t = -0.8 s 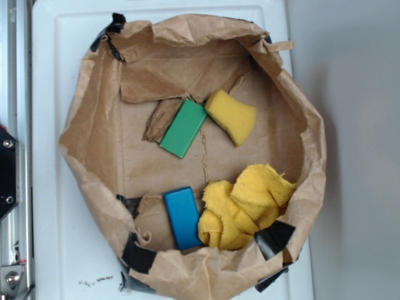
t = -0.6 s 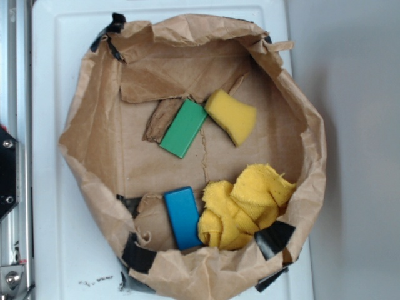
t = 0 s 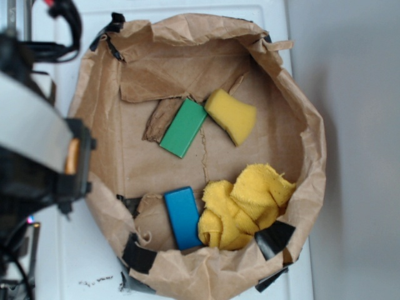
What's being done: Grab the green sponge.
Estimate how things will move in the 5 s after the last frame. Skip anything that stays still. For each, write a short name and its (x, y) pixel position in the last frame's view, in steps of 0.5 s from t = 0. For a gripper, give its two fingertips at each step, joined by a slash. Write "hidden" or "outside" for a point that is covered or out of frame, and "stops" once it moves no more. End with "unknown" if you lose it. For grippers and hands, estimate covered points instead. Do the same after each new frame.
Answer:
yellow sponge with green underside: (232, 116) (232, 116) (232, 116) hidden hidden (232, 118) (232, 118) (234, 121) (242, 131) (244, 137) (248, 151)
robot's right gripper: (38, 133)/(26, 245) (41, 133)/(27, 245) (184, 117)/(153, 195) (218, 96)/(190, 163) (230, 101)/(201, 163) (276, 93)/(254, 142) (267, 89)/(236, 136) (216, 78)/(176, 123) (228, 93)/(197, 139) (246, 102)/(222, 147) (236, 117)/(220, 147)

